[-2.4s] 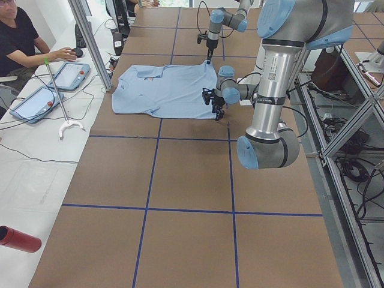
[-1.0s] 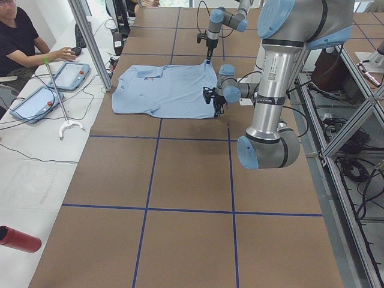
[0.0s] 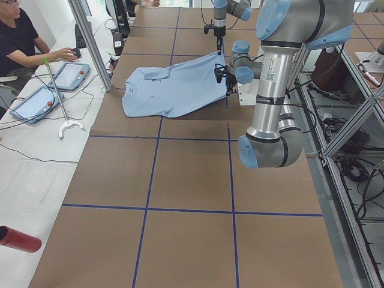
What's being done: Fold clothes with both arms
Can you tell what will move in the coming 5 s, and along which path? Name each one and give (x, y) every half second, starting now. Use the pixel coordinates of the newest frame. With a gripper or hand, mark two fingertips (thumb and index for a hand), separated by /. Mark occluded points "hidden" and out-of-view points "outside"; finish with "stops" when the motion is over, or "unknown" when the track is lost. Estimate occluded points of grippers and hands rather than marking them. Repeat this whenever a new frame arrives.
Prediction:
light blue shirt: (175, 89) (179, 89) (183, 90) (182, 90) (178, 91) (174, 91) (172, 91) stops
robot's left gripper: (227, 96)/(227, 96) (243, 88)/(243, 88) (236, 88)/(236, 87) (218, 94)/(218, 94) (195, 92)/(195, 92) (170, 98)/(170, 98) (157, 105)/(157, 104) (152, 108)/(152, 108) (151, 109)/(151, 109) (151, 107)/(151, 107) (151, 108)/(150, 102)
robot's right gripper: (219, 56)/(220, 56) (233, 50)/(233, 50) (221, 54)/(221, 54) (199, 50)/(200, 50) (187, 50)/(187, 50) (173, 53)/(173, 52) (162, 60)/(162, 60) (157, 60)/(157, 59) (154, 59)/(154, 59) stops

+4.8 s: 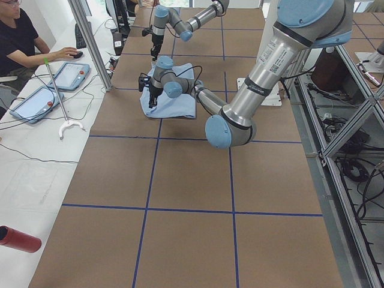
light blue shirt: (169, 91) (169, 92) (169, 92) (169, 92) (169, 92) (173, 90) (180, 87) (189, 85) (200, 82) (204, 82) (204, 82)
robot's left gripper: (151, 107)/(151, 106) (151, 109)/(151, 99) (151, 107)/(151, 95) (152, 105)/(152, 94) (153, 105)/(153, 93) (153, 104)/(153, 92) (153, 104)/(153, 92) (153, 104)/(153, 93) (155, 104)/(155, 92) (165, 102)/(164, 90) (189, 105)/(185, 94)
robot's right gripper: (154, 62)/(156, 61) (155, 61)/(159, 57) (175, 62)/(178, 58) (185, 66)/(187, 61) (187, 68)/(189, 62) (190, 67)/(191, 67) (204, 65)/(204, 65) (228, 65)/(228, 65) (240, 64)/(239, 63) (230, 62)/(229, 58) (212, 56)/(212, 52)

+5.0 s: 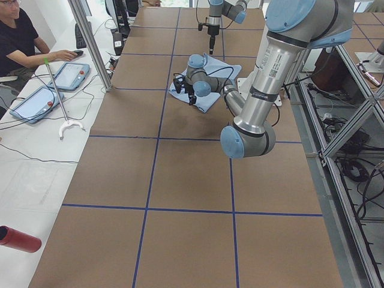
light blue shirt: (204, 82) (204, 82) (204, 82) (204, 82) (204, 82) (203, 82) (203, 82) (198, 84) (190, 87) (182, 91) (177, 93)
human hand on the left: (73, 52)/(78, 54) (70, 49)/(75, 52) (70, 48)/(75, 51) (73, 50)/(79, 53) (69, 50)/(74, 52) (59, 48)/(66, 49) (50, 46)/(57, 46) (44, 49)/(51, 48) (40, 56)/(46, 55) (37, 63)/(42, 62) (35, 66)/(40, 66)
robot's left gripper: (190, 105)/(186, 94) (206, 107)/(201, 98) (206, 111)/(201, 103) (205, 112)/(201, 106) (204, 113)/(202, 109) (204, 110)/(204, 109) (203, 111)/(203, 110) (188, 111)/(188, 111) (164, 110)/(164, 110) (145, 106)/(145, 106) (133, 101)/(133, 101)
robot's right gripper: (211, 55)/(212, 52) (206, 54)/(207, 51) (205, 55)/(206, 52) (205, 55)/(206, 52) (205, 55)/(206, 52) (204, 55)/(205, 52) (204, 56)/(205, 52) (203, 56)/(204, 52) (202, 57)/(203, 53) stops

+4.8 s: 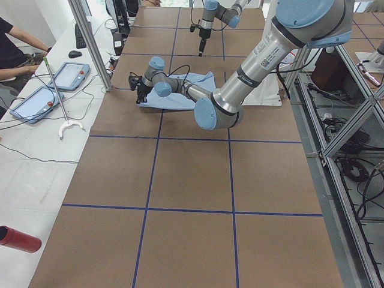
robot's left gripper: (138, 103)/(138, 103) (131, 101)/(131, 101) (133, 109)/(133, 98) (145, 112)/(146, 100) (149, 111)/(150, 99) stops
robot's right gripper: (200, 57)/(202, 53) (200, 58)/(202, 54) (197, 62)/(198, 58) (196, 71)/(195, 65) (203, 78)/(197, 71) (204, 82)/(198, 75) (203, 84)/(200, 80) (202, 83)/(201, 82) (200, 81)/(200, 81) (200, 76)/(200, 76) (204, 73)/(204, 73)

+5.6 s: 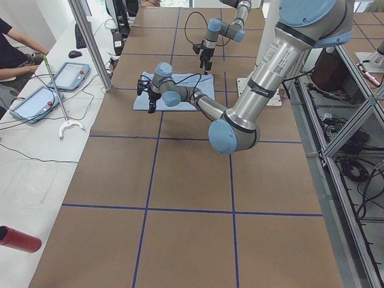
human hand on the right: outside outside outside outside outside outside outside (52, 45)/(56, 44) (48, 52)/(51, 50) (41, 60)/(44, 61) (38, 63)/(41, 65)
robot's right gripper: (205, 75)/(202, 70) (203, 80)/(200, 75) (202, 80)/(201, 79) (204, 82)/(203, 80) (204, 81)/(204, 80) (203, 80)/(203, 80) (202, 77)/(202, 77) (205, 71)/(205, 71) (204, 69)/(204, 68) (189, 71)/(189, 65) (175, 74)/(174, 67)

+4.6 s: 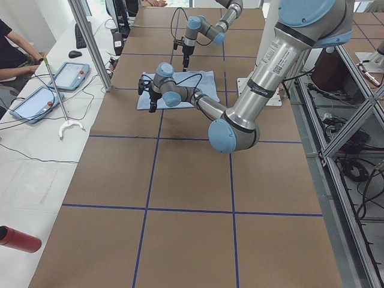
human hand on the right: (40, 62)/(42, 64) (38, 63)/(41, 65) (36, 64)/(39, 67) (38, 61)/(41, 63) (52, 45)/(56, 44) stops
robot's left gripper: (151, 112)/(151, 99) (151, 106)/(152, 94) (159, 103)/(159, 90) (190, 104)/(186, 91) (214, 102)/(206, 92) (219, 105)/(212, 96) (221, 107)/(214, 99) (221, 106)/(216, 100) stops
robot's right gripper: (185, 72)/(185, 66) (172, 75)/(172, 67) (170, 74)/(170, 67) (181, 64)/(181, 57) (188, 60)/(188, 54) stops

